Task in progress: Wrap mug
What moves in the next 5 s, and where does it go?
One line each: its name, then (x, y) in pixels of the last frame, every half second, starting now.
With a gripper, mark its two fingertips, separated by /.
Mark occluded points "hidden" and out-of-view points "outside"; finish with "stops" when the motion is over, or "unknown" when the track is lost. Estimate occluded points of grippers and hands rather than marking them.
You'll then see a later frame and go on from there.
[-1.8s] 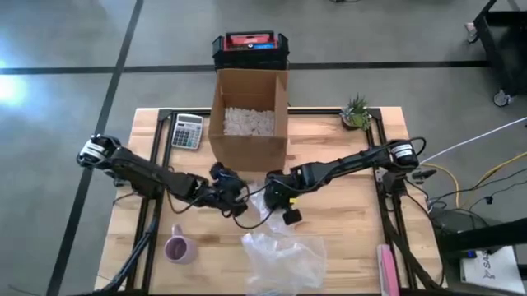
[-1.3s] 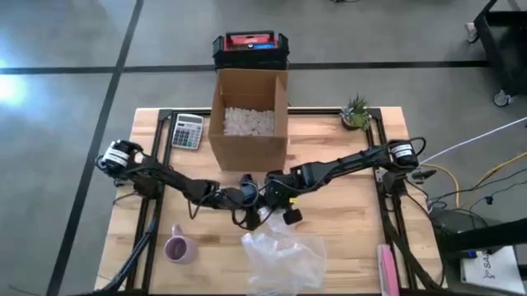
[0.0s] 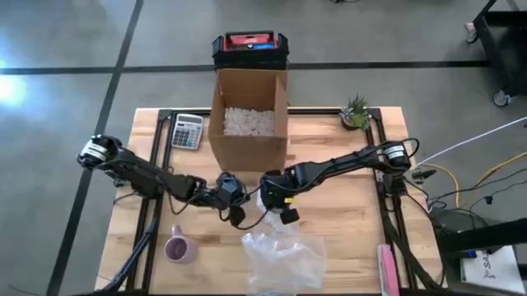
bubble wrap sheet: (276, 210) (277, 209) (277, 210) (276, 210) (277, 210) (277, 210) (276, 210) (274, 210) (268, 210) stops
left gripper: (246, 208)/(242, 198) (263, 213)/(261, 202) (267, 210)/(266, 206) (267, 210)/(266, 206) (266, 210)/(266, 206) (266, 211)/(265, 206) (263, 211)/(261, 202) (257, 212)/(253, 200) (249, 217)/(246, 204) (244, 215)/(241, 205) (239, 213)/(237, 206)
right gripper: (268, 206)/(267, 202) (268, 206)/(267, 202) (274, 209)/(269, 197) (276, 210)/(271, 202) (274, 209)/(271, 201) (274, 208)/(270, 199) (272, 207)/(269, 202) (270, 208)/(268, 203) (267, 210)/(264, 206) (275, 210)/(271, 203) (283, 210)/(278, 200)

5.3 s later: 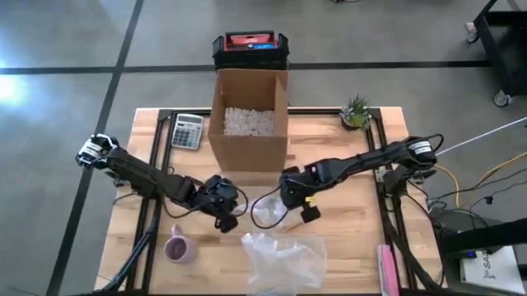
left gripper: (236, 211)/(234, 207) (253, 213)/(251, 209) (260, 211)/(259, 207) (267, 210)/(265, 205) (265, 210)/(263, 203) (257, 214)/(255, 204) (249, 217)/(247, 204) (248, 217)/(246, 207) (251, 215)/(250, 210) (252, 215)/(250, 210) (245, 221)/(242, 211)
right gripper: (287, 210)/(282, 199) (280, 210)/(277, 203) (280, 210)/(278, 205) (280, 210)/(277, 204) (282, 210)/(276, 200) (279, 210)/(274, 202) (275, 210)/(272, 204) (275, 211)/(271, 204) (274, 212)/(269, 203) (267, 213)/(264, 208) (265, 213)/(263, 209)

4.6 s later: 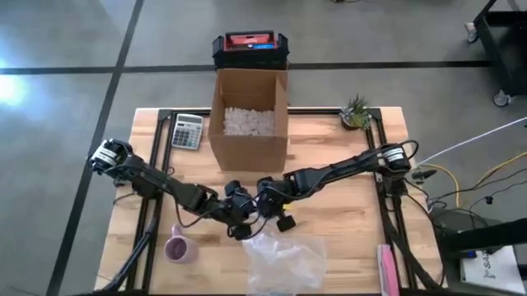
left gripper: (252, 215)/(250, 210) (244, 223)/(240, 211) (250, 222)/(247, 212) (254, 218)/(252, 212) (257, 215)/(255, 210) (258, 215)/(256, 210) (258, 216)/(257, 211) (260, 216)/(258, 211) (262, 217)/(261, 211) (260, 217)/(257, 207) (265, 216)/(263, 210)
right gripper: (265, 213)/(263, 209) (265, 213)/(263, 209) (265, 213)/(263, 209) (267, 213)/(264, 207) (273, 213)/(268, 202) (279, 212)/(274, 201) (285, 211)/(280, 199) (287, 211)/(281, 199) (281, 213)/(276, 202) stops

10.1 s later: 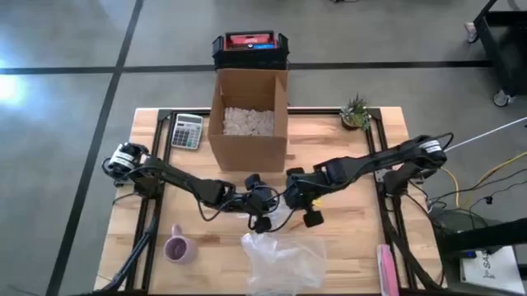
left gripper: (267, 214)/(264, 202) (265, 215)/(263, 208) (263, 215)/(262, 209) (261, 216)/(260, 211) (260, 218)/(258, 213) (262, 216)/(260, 211) (262, 217)/(261, 212) (261, 217)/(260, 212) (257, 217)/(256, 209) (241, 218)/(238, 206) (240, 219)/(238, 210)
right gripper: (291, 215)/(287, 202) (290, 218)/(285, 206) (280, 217)/(277, 210) (276, 217)/(273, 212) (279, 216)/(276, 209) (290, 214)/(286, 202) (280, 219)/(276, 209) (276, 217)/(274, 212) stops

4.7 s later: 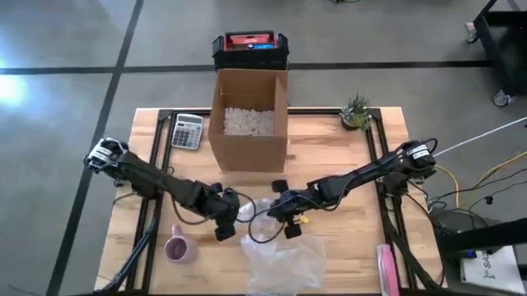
left gripper: (233, 220)/(230, 208) (245, 219)/(243, 211) (243, 218)/(242, 212) (243, 217)/(241, 213) (243, 218)/(241, 212) (241, 217)/(239, 209) (239, 217)/(236, 206) (242, 219)/(240, 206) (249, 221)/(246, 208) (252, 220)/(250, 210) (251, 217)/(249, 210)

